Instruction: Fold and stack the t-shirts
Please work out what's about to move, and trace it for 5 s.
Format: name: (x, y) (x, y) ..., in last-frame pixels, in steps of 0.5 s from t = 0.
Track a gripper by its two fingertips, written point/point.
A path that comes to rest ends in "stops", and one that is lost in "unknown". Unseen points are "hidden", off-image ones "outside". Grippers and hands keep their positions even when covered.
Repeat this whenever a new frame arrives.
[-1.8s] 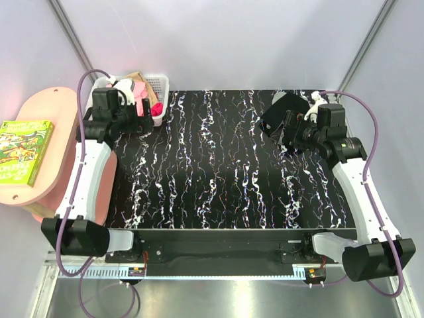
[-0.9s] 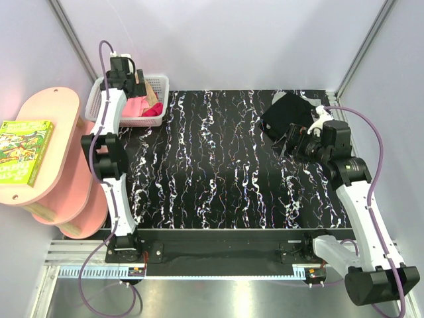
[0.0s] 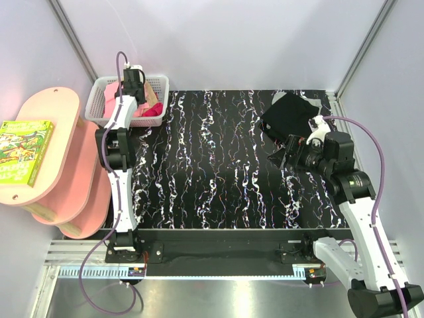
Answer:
pink t-shirt: (128, 99) (128, 99) (129, 100) (130, 100) (132, 93) (177, 112) (218, 157) (217, 185) (205, 179) (202, 176) (202, 176)
robot's left gripper: (135, 100)/(138, 100) (129, 100)/(144, 99) (128, 93)/(142, 93) (137, 98)/(137, 98) (133, 81)/(133, 81) (155, 67)/(155, 67) (223, 137)/(223, 137) (205, 168)/(205, 168) (181, 149)/(188, 151) (172, 147)/(190, 152) (164, 154)/(182, 159)
robot's right gripper: (268, 157)/(286, 159) (268, 159)/(286, 161) (266, 162)/(283, 164) (266, 164)/(282, 165) (265, 166)/(281, 167) (266, 168)/(281, 168) (268, 169)/(283, 168) (266, 175)/(280, 174) (239, 194)/(254, 191) (209, 206)/(226, 191) (206, 213)/(223, 199)

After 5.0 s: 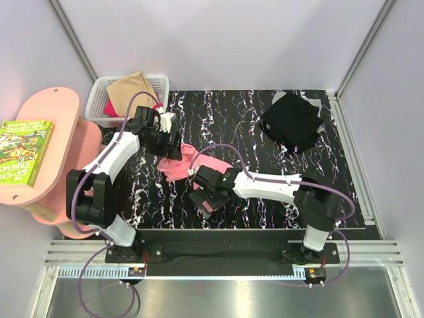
pink t-shirt: (202, 176) (202, 176) (200, 188) (210, 204) (204, 200) (173, 184) (214, 189) (237, 191) (241, 190) (242, 190) (245, 185)
robot's left gripper: (164, 154)/(182, 158) (164, 153)/(181, 158) (164, 153)/(181, 158) (172, 149)/(188, 155) (185, 156)/(200, 163) (123, 132)/(139, 129) (161, 142)/(176, 146) (191, 181)/(199, 197) (201, 194)/(206, 212) (204, 200)/(208, 219) (202, 183)/(202, 183)
robot's right gripper: (206, 214)/(222, 199) (210, 209)/(210, 209) (214, 180)/(214, 180) (232, 182)/(232, 182) (215, 167)/(215, 167) (164, 152)/(164, 152) (258, 154)/(258, 154) (266, 161)/(266, 161) (270, 156)/(270, 156) (269, 154)/(269, 154) (267, 158)/(267, 158)

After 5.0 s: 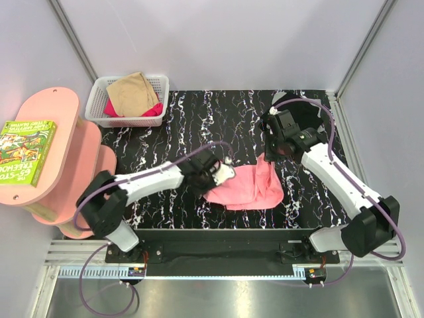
pink t-shirt: (246, 185) (238, 185) (231, 185) (229, 182) stops
robot's left gripper: (205, 191)/(205, 191) (175, 169)/(175, 170) (169, 187)/(169, 188) (170, 158)/(177, 172) (198, 159)/(203, 182) (199, 168)/(205, 187) (200, 161)/(207, 179) (202, 176)/(207, 193) (200, 173)/(205, 188) (199, 171)/(204, 183) (199, 181)/(199, 181)
robot's right gripper: (267, 158)/(267, 158) (280, 164)/(280, 164) (284, 167)/(284, 167) (278, 147)/(278, 147) (273, 145)/(273, 145) (272, 149)/(272, 149) (271, 153)/(271, 153) (271, 152)/(271, 152) (272, 156)/(272, 156) stops

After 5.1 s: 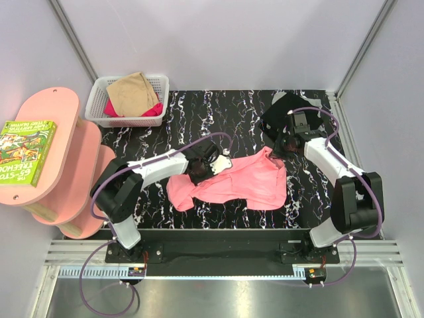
pink t-shirt: (231, 181) (228, 172) (225, 189) (221, 194) (217, 185) stops
robot's left gripper: (199, 181)/(199, 181) (163, 139)/(163, 139) (131, 141)/(131, 141) (155, 165)/(155, 165) (149, 139)/(161, 153) (158, 161)/(169, 176) (161, 165)/(171, 179) (162, 165)/(172, 178) (161, 164)/(171, 176) (159, 164)/(170, 177) (156, 179)/(165, 192)
robot's right gripper: (271, 156)/(271, 156) (280, 148)/(280, 148) (310, 164)/(310, 164) (280, 154)/(280, 154) (267, 140)/(283, 146) (273, 170)/(284, 175) (272, 185)/(281, 190) (271, 190)/(281, 196) (273, 193)/(283, 200) (275, 191)/(285, 197) (275, 191)/(283, 196)

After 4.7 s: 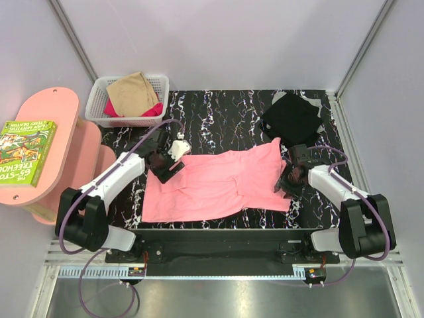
pink t-shirt: (217, 185) (217, 185) (217, 185) (217, 185) (217, 184) (223, 176) (236, 159) (234, 160) (221, 173) (211, 182) (208, 181)
robot's left gripper: (158, 165)/(169, 179) (156, 181)/(165, 194) (163, 186)/(165, 189) (165, 185)/(165, 185) (164, 173)/(164, 173) (147, 146)/(147, 146) (106, 106)/(106, 106) (69, 113)/(69, 113) (123, 134)/(123, 134) (137, 138)/(137, 138) (133, 135)/(133, 135)
robot's right gripper: (275, 191)/(284, 196) (276, 191)/(283, 195) (276, 190)/(282, 194) (278, 191)/(278, 191) (279, 182)/(279, 182) (289, 149)/(289, 149) (324, 119)/(324, 119) (369, 128)/(369, 128) (312, 108)/(312, 108) (280, 102)/(280, 102) (276, 110)/(276, 110)

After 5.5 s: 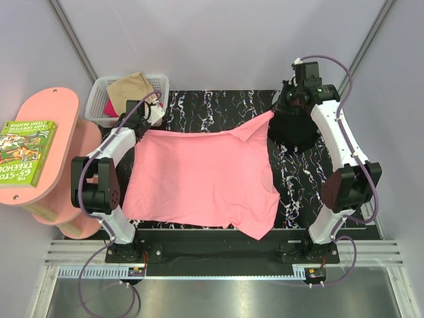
pink t-shirt: (205, 178) (203, 186) (203, 191) (203, 191) (203, 191) (203, 191) (207, 189) (205, 188) stops
robot's left gripper: (131, 130)/(131, 130) (128, 143)/(128, 143) (128, 152)/(129, 154) (136, 135)/(151, 152) (148, 143)/(160, 157) (147, 146)/(158, 160) (147, 150)/(158, 163) (144, 149)/(155, 161) (140, 151)/(151, 163) stops
robot's right gripper: (274, 110)/(274, 110) (279, 142)/(279, 142) (273, 180)/(275, 182) (259, 150)/(261, 152) (243, 168)/(245, 169) (253, 170)/(255, 171) (258, 169)/(262, 170) (264, 165)/(268, 166) (280, 162)/(284, 164) (262, 154)/(267, 155) (257, 158)/(265, 157)

